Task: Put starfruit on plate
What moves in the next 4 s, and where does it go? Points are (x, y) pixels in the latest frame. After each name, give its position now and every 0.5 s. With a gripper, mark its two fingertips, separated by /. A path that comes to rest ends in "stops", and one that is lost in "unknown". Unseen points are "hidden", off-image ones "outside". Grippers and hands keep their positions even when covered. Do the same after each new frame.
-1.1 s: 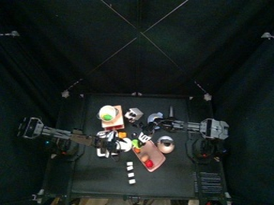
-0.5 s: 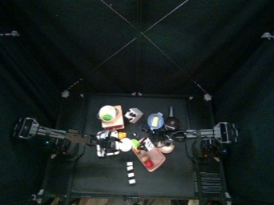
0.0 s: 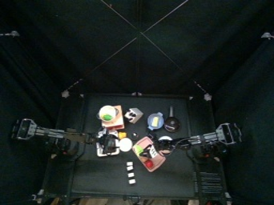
green starfruit: (138, 150) (139, 149) (139, 147) (141, 146) (143, 146) (145, 147) stops
right gripper: (140, 155)/(139, 149) (140, 153)/(139, 147) (141, 151)/(139, 145) (143, 150)/(141, 145) (145, 150)/(143, 145) (146, 150)/(144, 145) stops

